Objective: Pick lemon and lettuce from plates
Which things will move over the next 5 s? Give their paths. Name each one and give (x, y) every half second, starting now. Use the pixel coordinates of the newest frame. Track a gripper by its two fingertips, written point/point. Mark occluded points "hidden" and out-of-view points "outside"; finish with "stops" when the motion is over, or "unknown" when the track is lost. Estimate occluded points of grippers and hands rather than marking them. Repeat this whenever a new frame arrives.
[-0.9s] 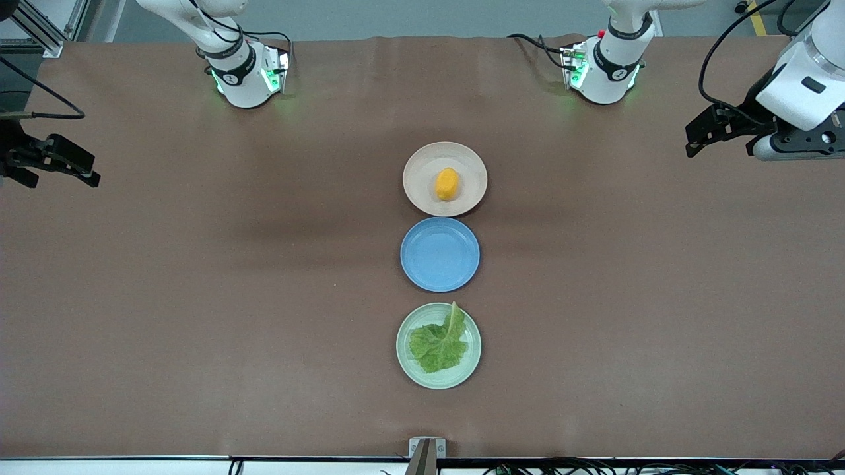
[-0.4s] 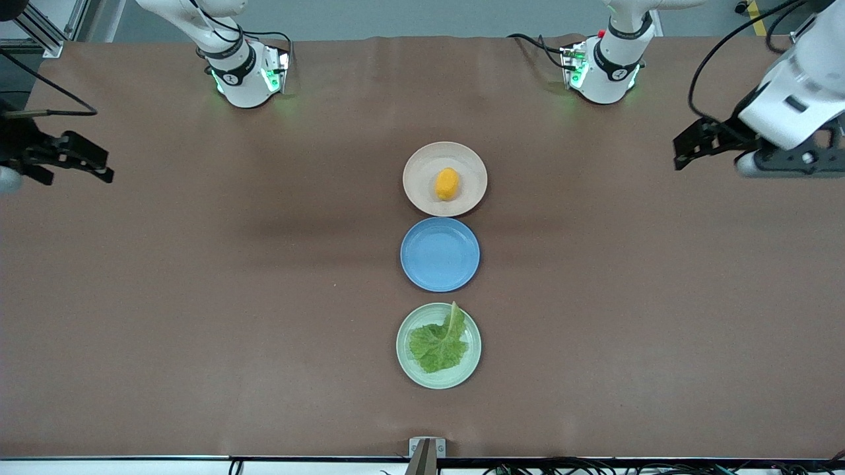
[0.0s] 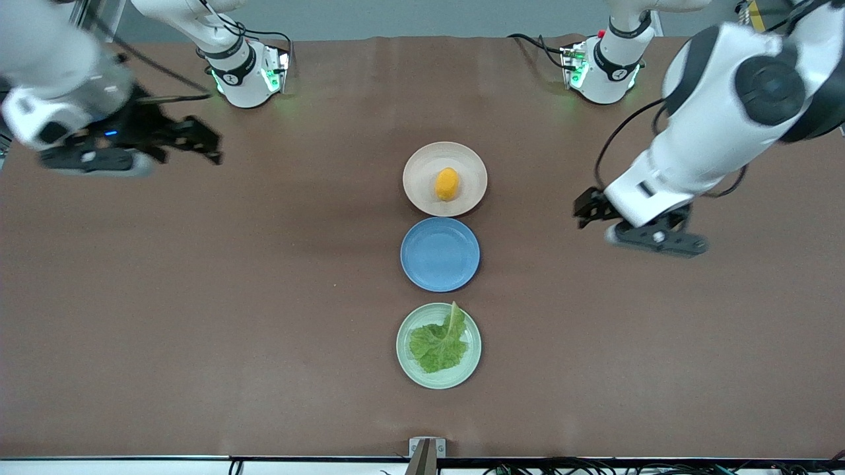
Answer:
yellow lemon: (446, 183) (446, 183) (446, 183) (446, 183) (446, 183) (445, 184) (441, 187) (430, 189) (326, 192) (207, 220) (158, 240)
green lettuce leaf: (440, 342) (440, 342) (440, 342) (440, 347) (440, 353) (465, 353) (535, 345) (592, 335) (597, 318) (601, 311) (601, 311)
robot's left gripper: (586, 222)/(635, 231) (494, 283)/(535, 296) (446, 306)/(479, 321) (444, 321)/(465, 331) (446, 325)/(449, 327) (471, 338)/(473, 339) (573, 322)/(574, 323) (603, 310)/(605, 310) (605, 294)/(610, 294) (624, 296)/(657, 293) (689, 243)/(744, 239)
robot's right gripper: (163, 159)/(214, 160) (336, 143)/(381, 148) (389, 153)/(427, 160) (405, 159)/(440, 167) (424, 173)/(457, 179) (427, 182)/(458, 186) (438, 183)/(458, 186) (421, 187)/(442, 191) (311, 187)/(339, 190) (190, 217)/(218, 219) (142, 240)/(167, 241)

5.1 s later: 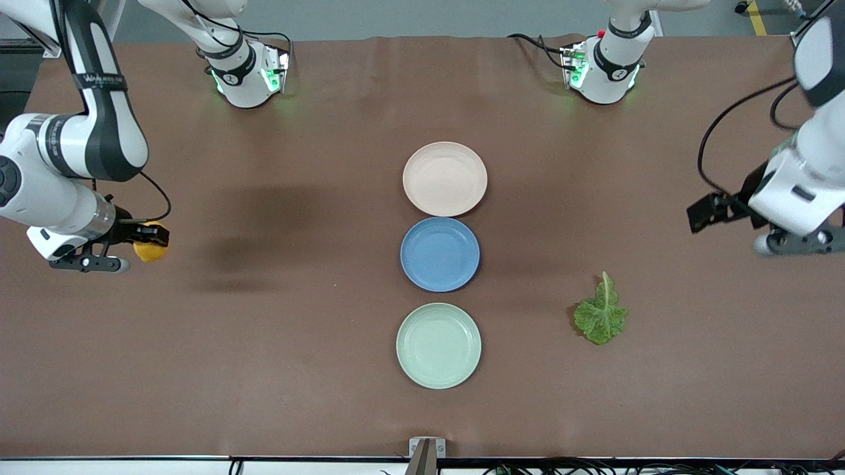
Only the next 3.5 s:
yellow lemon: (150, 243) (140, 256) (153, 260) stops
robot's left gripper: (694, 228)/(750, 224) (708, 163)/(766, 165) (702, 158)/(759, 160) (708, 157)/(766, 159) (703, 170)/(761, 172) (699, 172)/(757, 174) stops
robot's right gripper: (138, 241)/(164, 242) (128, 255)/(150, 255) (141, 259)/(162, 259) (125, 253)/(158, 253) (120, 198)/(164, 202) (63, 157)/(117, 160) stops

